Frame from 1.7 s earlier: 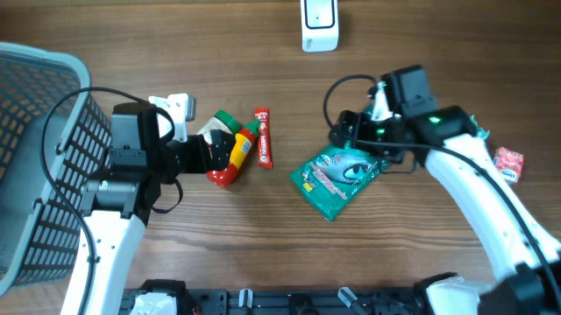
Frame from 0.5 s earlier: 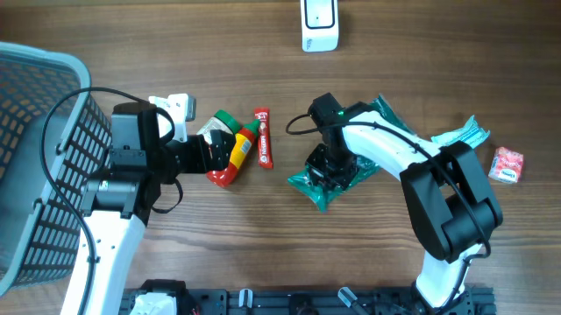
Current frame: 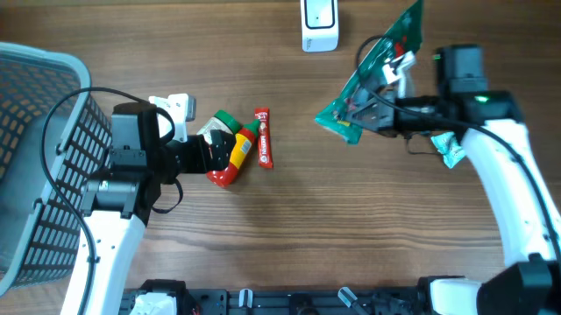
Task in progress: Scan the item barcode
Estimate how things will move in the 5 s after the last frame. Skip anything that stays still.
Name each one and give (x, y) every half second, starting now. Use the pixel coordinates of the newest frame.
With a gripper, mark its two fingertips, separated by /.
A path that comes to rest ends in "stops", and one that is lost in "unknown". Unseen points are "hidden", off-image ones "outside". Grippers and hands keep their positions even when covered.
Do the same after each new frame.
green and white 3M glove pouch: (379, 75) (341, 115) (300, 154) (293, 160) (279, 122) (268, 81) (256, 58) (255, 53) (255, 57) (282, 70) (294, 67)
robot's left gripper: (194, 140)/(234, 140) (194, 140)/(234, 139) (265, 69)/(270, 101) (289, 100)/(285, 122) (264, 86)/(264, 86) (228, 55)/(228, 55) (227, 48)/(227, 48) (227, 37)/(227, 37) (228, 38)/(228, 38) (214, 103)/(222, 68) (186, 129)/(213, 105)
robot's right gripper: (347, 119)/(348, 119) (323, 157)/(323, 157) (306, 221)/(305, 220) (306, 221)/(305, 219) (307, 189)/(302, 169) (317, 107)/(343, 95) (331, 96)/(339, 86) (304, 84)/(309, 63) (298, 91)/(296, 87) (307, 85)/(307, 85) (311, 68)/(311, 69)

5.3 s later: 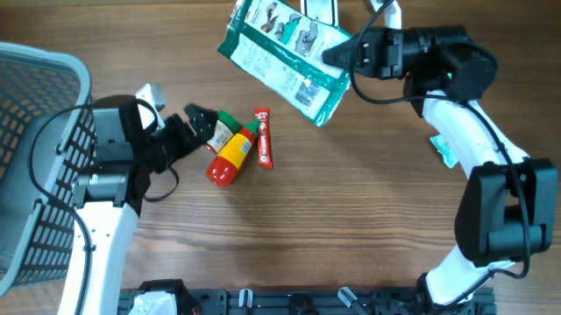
green and white 3M glove pouch: (288, 58) (309, 62) hidden hidden (321, 6) (320, 8) (326, 11) (367, 22) (472, 56) (489, 100) (479, 96)
robot's left gripper: (185, 137)/(216, 116) (162, 160)/(206, 152) stops
robot's right gripper: (325, 59)/(325, 59) (337, 62)/(337, 62) (333, 16)/(334, 16) outside (309, 4)/(310, 4) (305, 4)/(306, 4) (317, 3)/(317, 3) (332, 32)/(332, 32) (504, 56)/(504, 56) (491, 94)/(502, 128) (326, 107)/(345, 105)

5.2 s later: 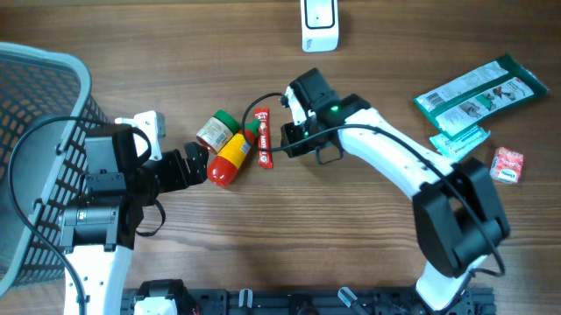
red stick sachet: (264, 137) (264, 137) (264, 138) (265, 138) (286, 121) (317, 95) (347, 69) (362, 47) (358, 44) (323, 63) (285, 84)
robot's left gripper: (163, 161)/(206, 152) (163, 161)/(206, 152) (163, 161)/(206, 152) (163, 161)/(206, 152) (163, 161)/(206, 152) (163, 161)/(206, 152) (163, 161)/(206, 152) (163, 161)/(206, 152) (163, 161)/(206, 152) (175, 146)/(216, 140) (236, 73)/(256, 100)
robot's right gripper: (283, 146)/(297, 143) (264, 134)/(280, 129) (256, 141)/(269, 135) (261, 138)/(269, 135) (273, 136)/(274, 136) (309, 99)/(309, 99) (350, 65)/(350, 66) (364, 41)/(364, 41) (366, 37)/(365, 37) (327, 57)/(327, 57) (277, 90)/(277, 90)

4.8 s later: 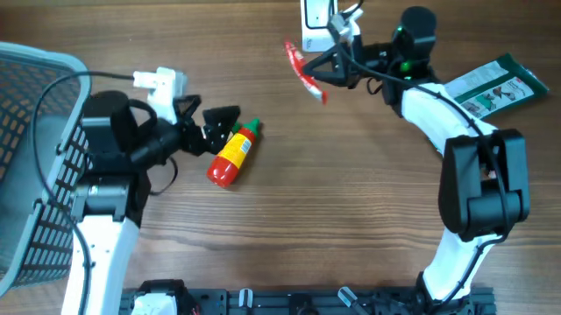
red stick sachet: (304, 73) (269, 94) (256, 107) (255, 111) (254, 115) (250, 109) (258, 111) (256, 91) (255, 76) (266, 89) (262, 73)
robot's left gripper: (202, 98)/(238, 110) (237, 69)/(250, 98) (225, 67)/(239, 91) (228, 72)/(240, 92) (239, 85)/(240, 86) (230, 80)/(234, 100) (240, 96)/(240, 96) (236, 79)/(236, 79) (236, 85)/(236, 84) (251, 103)/(251, 102) (250, 88)/(250, 87)
robot's right gripper: (303, 73)/(303, 73) (273, 93)/(273, 93) (256, 107)/(256, 107) (255, 108)/(255, 108) (251, 111)/(251, 112) (251, 110)/(251, 110) (251, 110)/(251, 110) (290, 80)/(283, 77) (295, 53)/(298, 54) (290, 71)/(296, 64) (248, 93)/(255, 83)

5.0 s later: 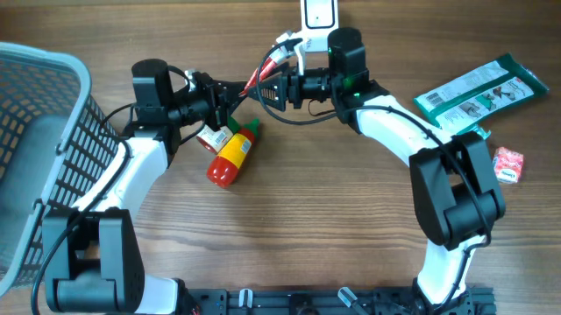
red stick sachet: (262, 73) (262, 74) (272, 70) (311, 50) (313, 45) (311, 42) (308, 41) (303, 42) (296, 49) (310, 38) (328, 23)
robot's left gripper: (250, 88)/(250, 87) (250, 88)/(250, 87) (246, 104)/(245, 65) (252, 105)/(264, 83) (278, 68)/(282, 58) (280, 60)/(282, 54) (280, 60)/(281, 54) (280, 56)/(280, 56) (274, 68)/(274, 68) (261, 82)/(261, 82) (236, 143)/(238, 143)
robot's right gripper: (248, 93)/(255, 83) (249, 82)/(254, 76) (259, 74)/(259, 74) (315, 38)/(315, 39) (312, 41)/(312, 42) (303, 42)/(303, 42) (301, 39)/(301, 39) (298, 40)/(298, 41) (295, 44)/(295, 45) (312, 33)/(312, 33) (342, 10)/(342, 11)

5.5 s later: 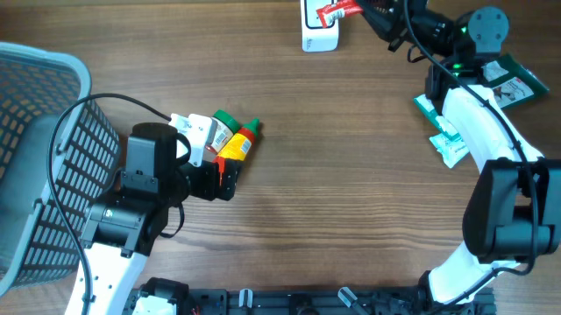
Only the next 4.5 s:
red stick sachet: (347, 8) (332, 13) (317, 18) (305, 24) (306, 11) (307, 6) hidden (508, 77) (488, 97) (489, 97)
robot's left gripper: (197, 153)/(241, 165) (196, 153)/(240, 165) (196, 153)/(240, 165) (196, 153)/(240, 165) (196, 153)/(240, 165) (196, 153)/(240, 165) (196, 153)/(240, 165) (196, 153)/(240, 165) (196, 153)/(240, 165) (181, 158)/(226, 172)
robot's right gripper: (354, 1)/(354, 1) outside (312, 14)/(313, 13) (300, 30)/(300, 30) (306, 4)/(306, 4) outside outside (491, 83)/(504, 104) (423, 50)/(463, 57) (277, 110)/(306, 108)

